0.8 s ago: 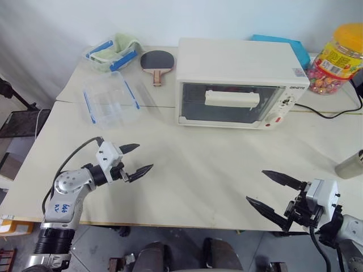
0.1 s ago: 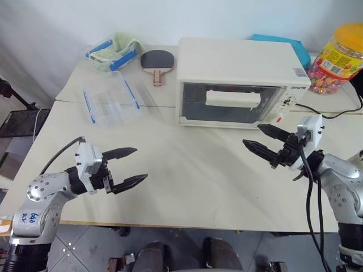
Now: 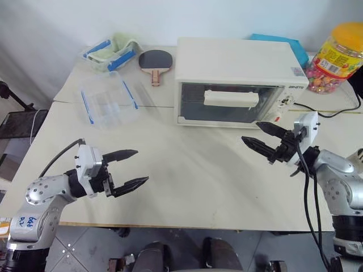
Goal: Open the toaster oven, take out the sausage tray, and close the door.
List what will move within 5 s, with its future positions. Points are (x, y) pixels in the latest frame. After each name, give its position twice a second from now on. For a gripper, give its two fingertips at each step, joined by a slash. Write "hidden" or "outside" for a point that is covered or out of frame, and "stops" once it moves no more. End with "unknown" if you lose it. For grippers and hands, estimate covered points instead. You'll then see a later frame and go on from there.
glass toaster oven door with white handle: (227, 105) (225, 116) (224, 127) (225, 134) (225, 145) (221, 146) (218, 146) (214, 146) stops
ribbed metal tray: hidden hidden (220, 91) (223, 91) (226, 92) (223, 91) (220, 91) (217, 90) (216, 90) (218, 94) (216, 113)
red sausage: hidden hidden (212, 88) (216, 89) (219, 89) (216, 89) (213, 89) (210, 87) (209, 87) (210, 91) (210, 110)
red sausage: hidden hidden (232, 89) (235, 89) (239, 90) (236, 90) (233, 89) (230, 89) (230, 89) (233, 95) (236, 117)
left gripper: (138, 151)/(149, 177) (145, 134)/(155, 152) (152, 116)/(161, 127) (182, 117)/(185, 121) (193, 130)/(195, 134) (182, 135)/(189, 147) (171, 136)/(184, 154) (166, 128)/(182, 148) (175, 107)/(191, 128) (184, 91)/(200, 111) (179, 98)/(194, 115)
right gripper: (256, 123)/(241, 137) (249, 130)/(235, 150) (242, 138)/(230, 163) (250, 148)/(236, 173) (266, 161)/(248, 184) (254, 124)/(233, 149) (243, 98)/(227, 116) (232, 94)/(230, 98) (227, 97)/(225, 99) (228, 104)/(227, 106) (225, 126)/(225, 129)

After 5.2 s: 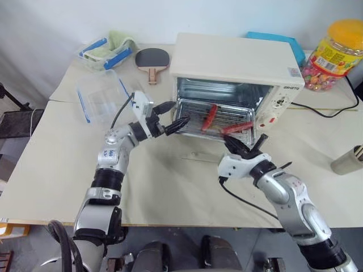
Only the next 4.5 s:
glass toaster oven door with white handle: (213, 144) (217, 144) (217, 144) (217, 144) (216, 145) (216, 146) (218, 142) (229, 107) (233, 107) (233, 107)
ribbed metal tray: (215, 121) (220, 132) (208, 131) (204, 133) (180, 139) (141, 155) (115, 148) (120, 151) (162, 154) (205, 164)
red sausage: (210, 118) (220, 130) (211, 131) (208, 134) (183, 139) (147, 150) (124, 142) (129, 144) (168, 153) (209, 165)
red sausage: (237, 128) (244, 137) (233, 134) (229, 139) (204, 150) (166, 148) (143, 137) (146, 138) (188, 153) (227, 174)
left gripper: (176, 103)/(191, 118) (169, 125)/(179, 130) (183, 129)/(179, 132) (179, 137)/(176, 139) (155, 145)/(154, 148) (124, 167)/(123, 171) (105, 165)/(107, 169) (109, 166)/(110, 170) (142, 164)/(141, 168) (181, 164)/(179, 167)
right gripper: (224, 135)/(224, 140) (230, 146)/(230, 150) (221, 144)/(222, 148) (218, 144)/(216, 158) (247, 144)/(237, 165) (276, 164)/(276, 165) (252, 158)/(252, 160) (272, 109)/(271, 111) (273, 154)/(265, 172) (287, 167)/(270, 196)

